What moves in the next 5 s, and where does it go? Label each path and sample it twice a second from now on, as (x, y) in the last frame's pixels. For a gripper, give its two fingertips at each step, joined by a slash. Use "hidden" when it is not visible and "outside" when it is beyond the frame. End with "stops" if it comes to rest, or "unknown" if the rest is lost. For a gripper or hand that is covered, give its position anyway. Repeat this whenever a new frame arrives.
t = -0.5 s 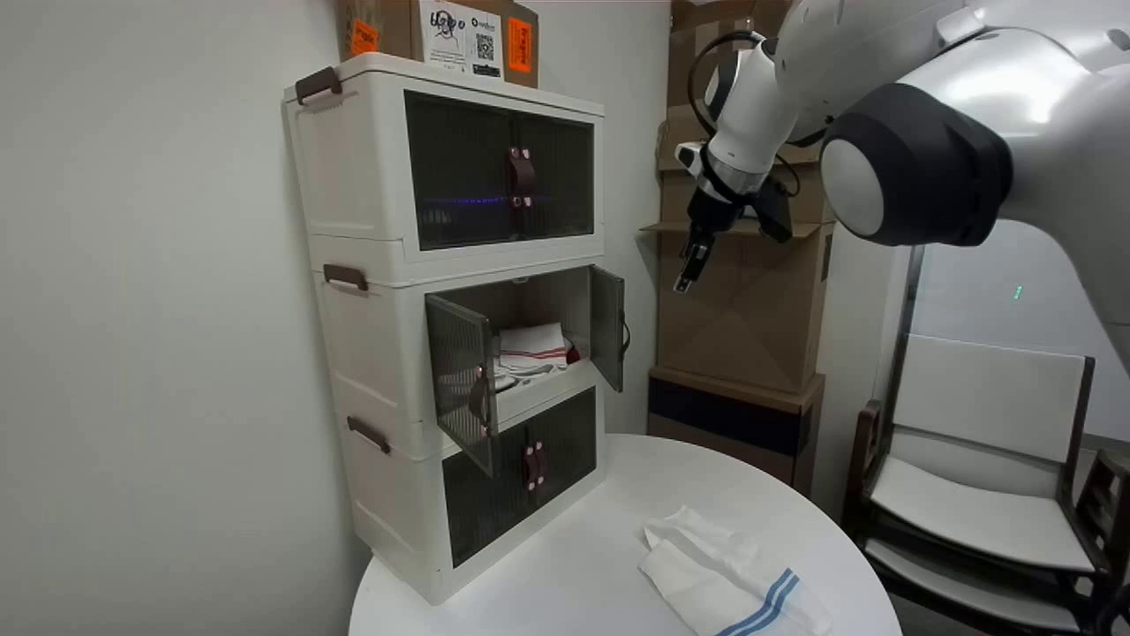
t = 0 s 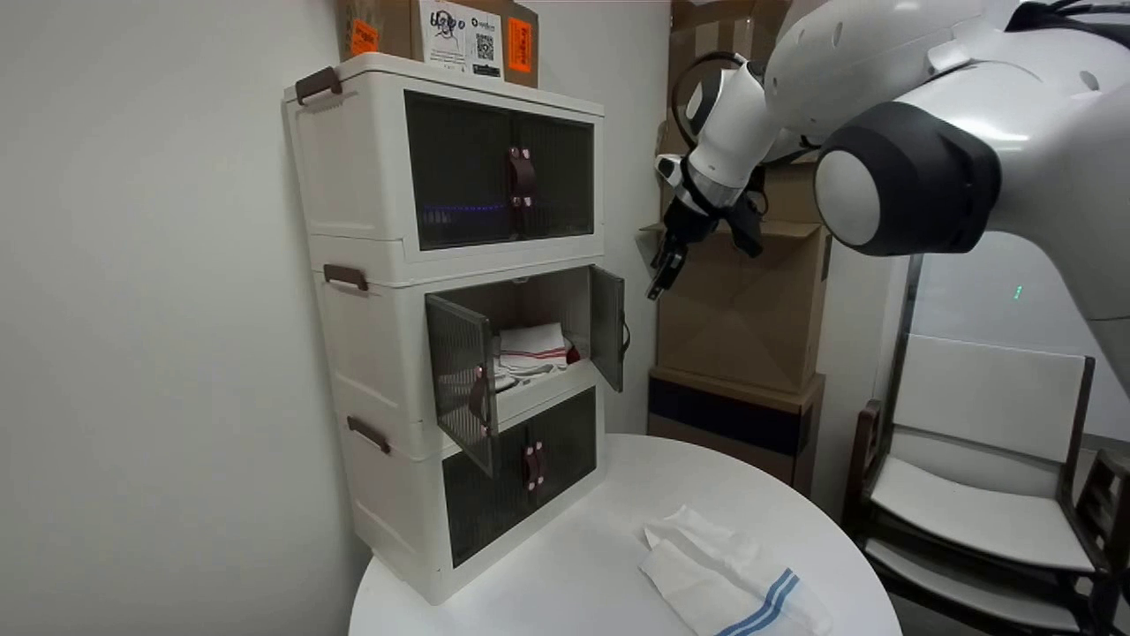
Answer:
smoky translucent cabinet door: (607, 329) (597, 328) (587, 327) (577, 327) (577, 327) (577, 327) (577, 327) (572, 327) (567, 327) stops
gripper: (657, 271)/(653, 300) (631, 283)/(628, 312) (579, 292)/(579, 321) (563, 248)/(554, 275) (633, 266)/(620, 291) (629, 306)/(613, 327) (595, 304)/(574, 322) (575, 315)/(555, 333) (563, 322)/(542, 341) (543, 332)/(522, 352) (537, 334)/(516, 356)

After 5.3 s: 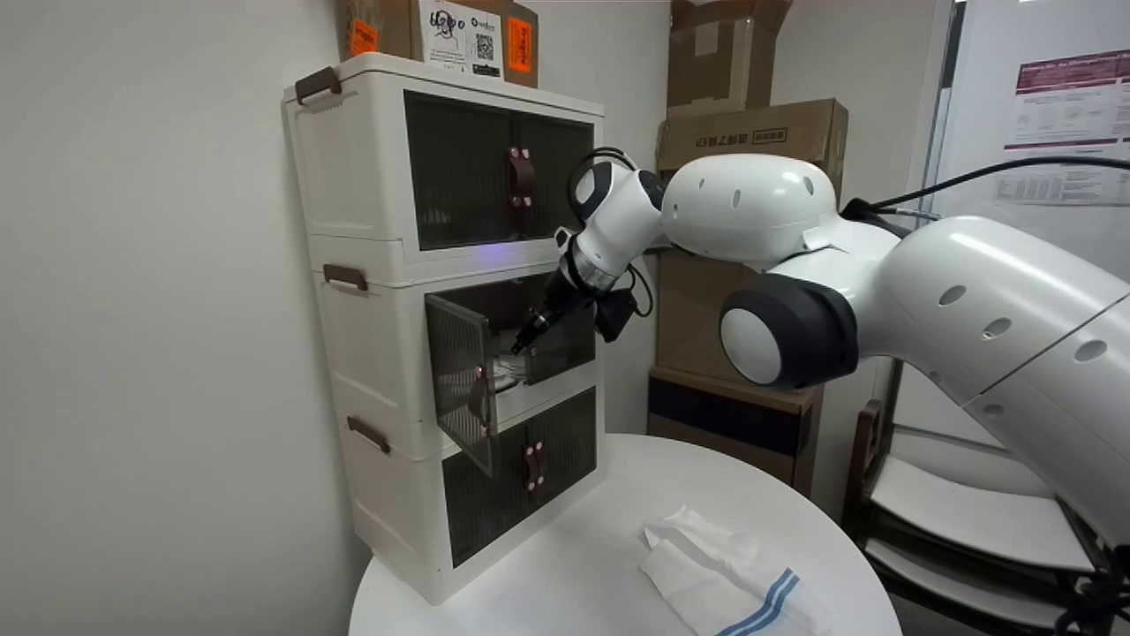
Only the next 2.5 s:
gripper: (537, 334)/(516, 356) (537, 334)/(516, 356) (548, 335)/(528, 357) (602, 366)/(594, 389) (699, 363)/(709, 392) (777, 273)/(788, 305)

